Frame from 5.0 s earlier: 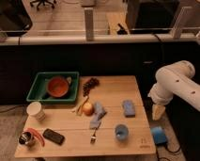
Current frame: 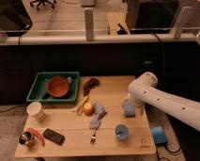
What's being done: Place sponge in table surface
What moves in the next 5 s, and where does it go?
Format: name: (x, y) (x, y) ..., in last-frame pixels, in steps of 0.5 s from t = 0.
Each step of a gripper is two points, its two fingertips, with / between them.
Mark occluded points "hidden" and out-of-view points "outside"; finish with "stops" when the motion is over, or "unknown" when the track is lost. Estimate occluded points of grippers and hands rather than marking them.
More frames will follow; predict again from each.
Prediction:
robot's right gripper: (139, 113)/(122, 99) (138, 112)/(120, 99) (137, 111)/(119, 99) (136, 110)/(117, 100) (133, 111)/(115, 100) (131, 111)/(113, 101) (129, 112)/(111, 102) (135, 110)/(116, 104) (133, 110)/(115, 112) (129, 111)/(120, 112) (125, 111)/(124, 112)

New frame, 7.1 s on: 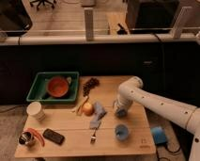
blue sponge: (120, 109) (122, 102) (124, 96) (123, 93) (123, 95) (124, 102) (125, 109) stops
robot's right gripper: (124, 109)/(113, 111) (124, 105)/(120, 106) (123, 98)/(122, 98) (122, 96)/(121, 96) (123, 96)/(121, 97) (124, 104)/(123, 104) (127, 111)/(123, 111) (132, 111)/(118, 112) (134, 110)/(116, 111) stops

